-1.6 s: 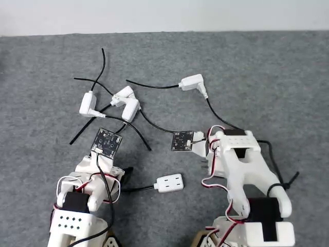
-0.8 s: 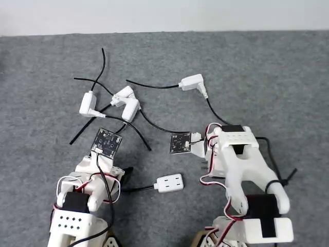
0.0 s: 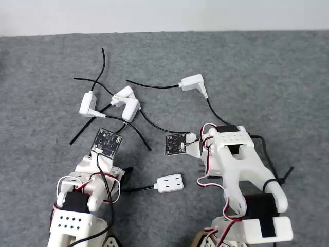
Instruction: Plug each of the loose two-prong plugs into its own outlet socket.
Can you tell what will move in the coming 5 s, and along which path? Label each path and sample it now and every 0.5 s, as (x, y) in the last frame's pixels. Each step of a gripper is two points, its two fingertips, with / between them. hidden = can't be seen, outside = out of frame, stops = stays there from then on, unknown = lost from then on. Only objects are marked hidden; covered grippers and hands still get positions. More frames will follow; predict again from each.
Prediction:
white two-prong plug with black cord: (209, 168) (202, 168) (194, 168) (189, 171) (186, 173) hidden hidden hidden hidden (184, 178) (184, 178)
left gripper: (107, 161)/(133, 168) (129, 155)/(156, 164) (152, 150)/(180, 160) (156, 149)/(185, 160) (156, 150)/(184, 161) (156, 153)/(184, 164) (155, 154)/(183, 165) (156, 151)/(184, 162) (156, 153)/(184, 164) (155, 151)/(183, 163) (155, 150)/(183, 162)
right gripper: (211, 173)/(210, 164) (202, 173)/(203, 164) (193, 172)/(196, 164) (189, 175)/(192, 166) (187, 178)/(190, 169) (190, 181)/(194, 172) (191, 179)/(194, 170) (194, 173)/(198, 165) (190, 179)/(194, 171) (185, 182)/(189, 174) (184, 182)/(188, 174)

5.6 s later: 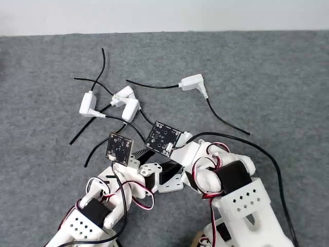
white two-prong plug with black cord: (184, 178) hidden hidden (180, 166) (178, 173) (174, 179) (177, 176) (178, 176) (175, 180) hidden hidden
left gripper: (155, 150)/(184, 162) (133, 143)/(159, 154) (91, 144)/(120, 140) stops
right gripper: (184, 181)/(188, 173) (188, 179)/(192, 170) (186, 164)/(188, 155) (181, 171)/(180, 162) (180, 178)/(178, 169) (176, 183)/(174, 174) (179, 181)/(177, 172) (180, 181)/(178, 172) (177, 184)/(175, 174) (196, 169)/(195, 160) (218, 166)/(218, 157)

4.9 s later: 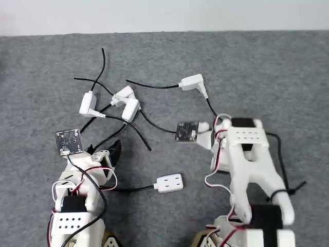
white two-prong plug with black cord: hidden hidden hidden (208, 168) (207, 169) hidden hidden hidden (187, 164) (183, 170) (179, 175)
left gripper: (91, 144)/(120, 140) (91, 144)/(120, 140) (91, 144)/(120, 140) (91, 144)/(120, 140) (91, 144)/(120, 140) (91, 144)/(120, 140) (110, 145)/(138, 144) (134, 146)/(161, 149) (148, 147)/(175, 153) (147, 148)/(174, 154) (147, 149)/(174, 155)
right gripper: (218, 166)/(218, 156) (217, 168)/(217, 159) (214, 170)/(213, 161) (210, 172)/(209, 163) (209, 174)/(208, 164) (209, 174)/(207, 165) (202, 172)/(202, 163) (194, 169)/(195, 159) (187, 169)/(190, 160) (183, 174)/(186, 165) (179, 179)/(181, 170)

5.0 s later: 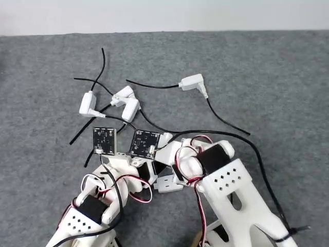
white two-prong plug with black cord: (179, 175) (177, 171) (178, 167) hidden hidden hidden hidden hidden (179, 179) (177, 181) (177, 181)
left gripper: (147, 149)/(174, 155) (146, 146)/(173, 152) (145, 144)/(172, 150) (144, 142)/(172, 148) (145, 142)/(172, 148) (146, 143)/(173, 149) (127, 145)/(154, 146) (108, 146)/(135, 142) (97, 148)/(124, 140) stops
right gripper: (179, 179)/(181, 170) (177, 175)/(180, 166) (177, 171)/(180, 163) (179, 169)/(182, 160) (179, 166)/(183, 157) (179, 163)/(184, 154) (180, 170)/(182, 162) (181, 177)/(180, 169) (181, 183)/(178, 174) (179, 185)/(176, 177) (179, 186)/(175, 177)

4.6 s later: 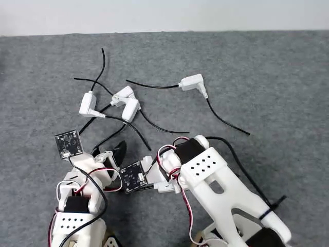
right gripper: (179, 186)/(175, 177) (179, 186)/(175, 177) (180, 185)/(176, 177) (180, 185)/(176, 177) (180, 186)/(176, 177) (180, 186)/(175, 178) (177, 188)/(173, 180) (176, 189)/(172, 181) (177, 191)/(173, 175) (184, 179)/(187, 155) (193, 163)/(204, 131)

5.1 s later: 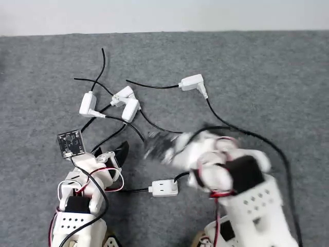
white outlet socket with black cord: (164, 188) (164, 188) (164, 188) (164, 188) (164, 188) (164, 188) (164, 188) hidden hidden (146, 114) (157, 128)
white two-prong plug with black cord: (174, 185) (174, 185) (174, 185) (174, 185) (174, 185) (174, 185) hidden hidden hidden (162, 107) (171, 121)
left gripper: (100, 147)/(127, 141) (100, 148)/(129, 147) (116, 165)/(139, 178) (134, 170)/(144, 189) (152, 175)/(150, 201) (155, 181)/(153, 205) (156, 181)/(156, 198) (145, 151)/(148, 165) (130, 114)/(139, 125) (121, 105)/(149, 117) (77, 128)/(116, 132)
right gripper: (194, 160)/(208, 127) (243, 155)/(279, 150) (242, 162)/(286, 168) (247, 161)/(292, 169) (252, 161)/(298, 170) (253, 161)/(299, 170) (252, 161)/(299, 169) (250, 161)/(297, 168) (247, 161)/(295, 166) (243, 161)/(290, 163) (230, 162)/(275, 157)

